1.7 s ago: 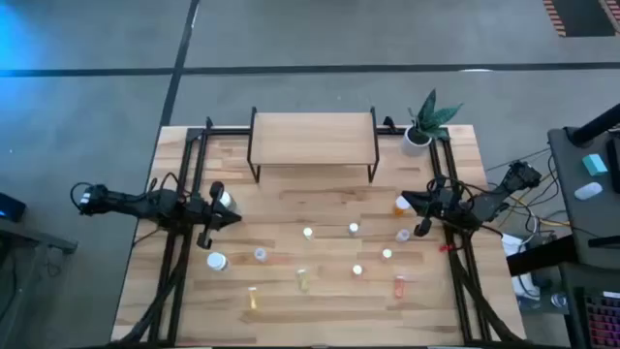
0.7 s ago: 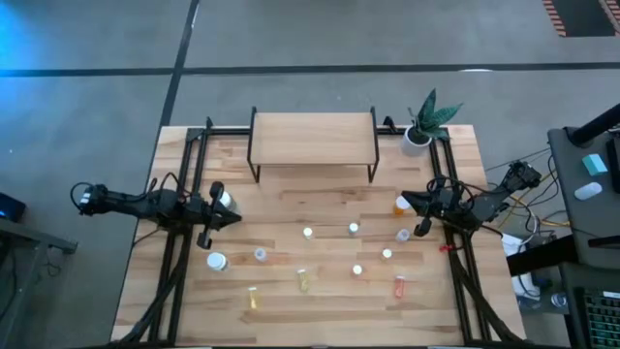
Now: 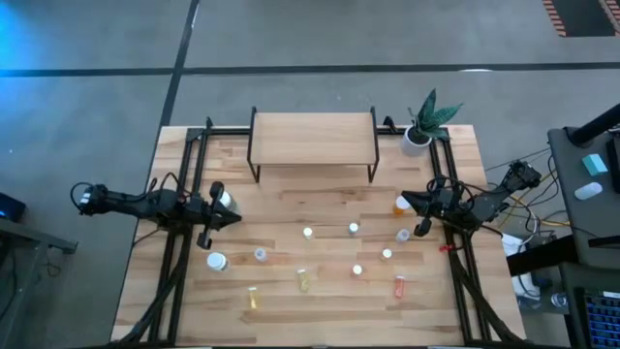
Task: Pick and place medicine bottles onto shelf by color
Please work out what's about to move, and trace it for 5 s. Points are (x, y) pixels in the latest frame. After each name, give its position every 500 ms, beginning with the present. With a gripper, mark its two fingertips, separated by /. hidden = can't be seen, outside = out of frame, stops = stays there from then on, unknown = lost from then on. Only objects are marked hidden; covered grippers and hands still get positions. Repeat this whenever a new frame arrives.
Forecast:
robot's right gripper: (399, 196)/(399, 196) (399, 196)/(399, 196) (399, 196)/(399, 196) (399, 196)/(399, 196) (399, 196)/(399, 196) (399, 196)/(399, 196) (399, 196)/(399, 196) (399, 196)/(399, 196) (404, 189)/(404, 188) (410, 183)/(411, 183) (379, 205)/(380, 203)

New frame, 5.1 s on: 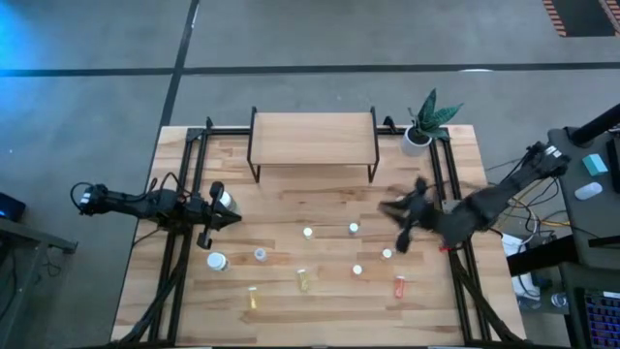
small blue bottle with white cap: (353, 230) (353, 230) (353, 230) (354, 229) (354, 227) (355, 225) (354, 225) (353, 221) (350, 209) (348, 155) (351, 113)
robot's right gripper: (373, 212)/(374, 209) (357, 229)/(363, 216) (354, 231)/(360, 217) (351, 232)/(357, 219) (350, 229)/(355, 219) (351, 227)/(354, 220) (352, 225)/(354, 221) (349, 224)/(351, 219) (342, 210)/(344, 206) (341, 153)/(345, 148) (345, 116)/(349, 113)

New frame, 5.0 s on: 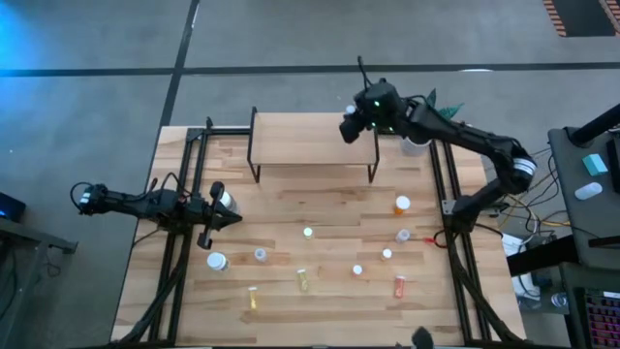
robot's right gripper: (345, 116)/(349, 113) (343, 122)/(347, 119) (350, 118)/(354, 115) (355, 118)/(359, 115) (356, 119)/(360, 116) (354, 119)/(360, 115) (357, 122)/(365, 116) (373, 136)/(381, 129) (373, 199)/(377, 189) (369, 249)/(370, 237) (376, 251)/(380, 239)

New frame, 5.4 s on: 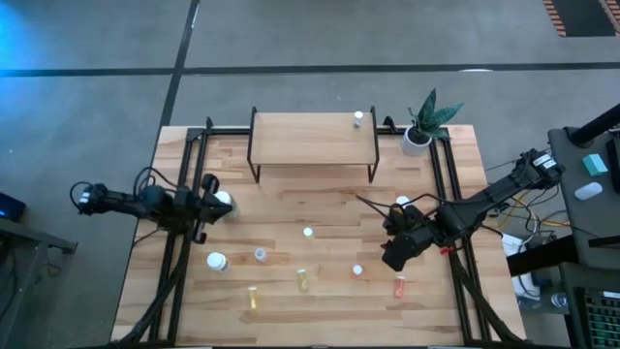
robot's left gripper: (237, 211)/(237, 211) (247, 215)/(247, 215) (257, 217)/(257, 217) (263, 215)/(262, 222) stops
robot's right gripper: (382, 246)/(387, 235) (385, 252)/(390, 241) (387, 253)/(392, 242) (387, 253)/(392, 242) (387, 259)/(392, 248) (389, 256)/(393, 246) (388, 251)/(391, 245) (383, 251)/(390, 234) stops

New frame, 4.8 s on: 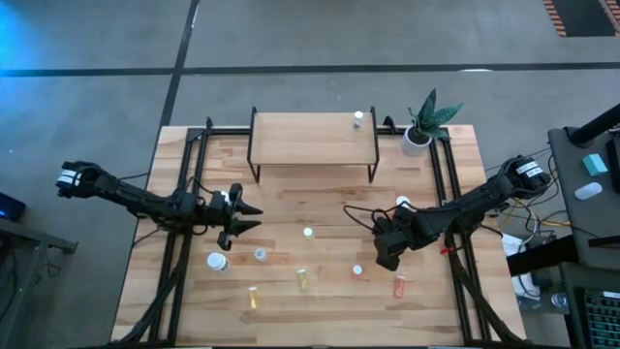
robot's left gripper: (263, 214)/(261, 222) (263, 214)/(261, 223) (263, 214)/(261, 223) (263, 214)/(261, 223) (263, 214)/(261, 223) (257, 207)/(256, 216) (257, 191)/(257, 201) (258, 185)/(259, 194) stops
robot's right gripper: (381, 250)/(388, 232) (384, 246)/(389, 234) (384, 243)/(386, 238) (360, 225)/(362, 219) (342, 156)/(345, 151) (333, 128)/(336, 123) (337, 115)/(340, 110) (340, 116)/(343, 111) (338, 123)/(341, 118) (336, 121)/(339, 116) (336, 122)/(340, 113)

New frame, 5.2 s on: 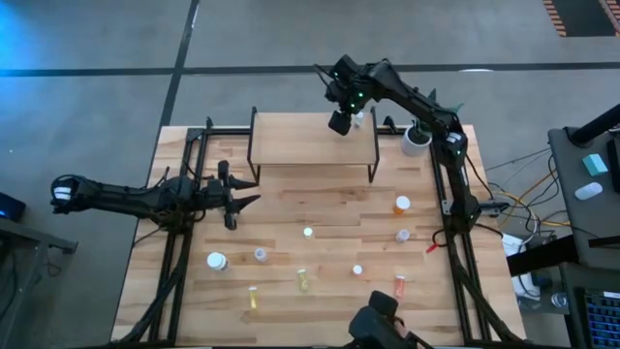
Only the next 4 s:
robot's right gripper: (336, 122)/(342, 112) (343, 133)/(349, 121) (330, 205)/(331, 189) (320, 220)/(322, 205) (310, 229)/(314, 209) (306, 238)/(309, 219) (305, 242)/(307, 224) (305, 241)/(307, 225) (305, 236)/(306, 227)

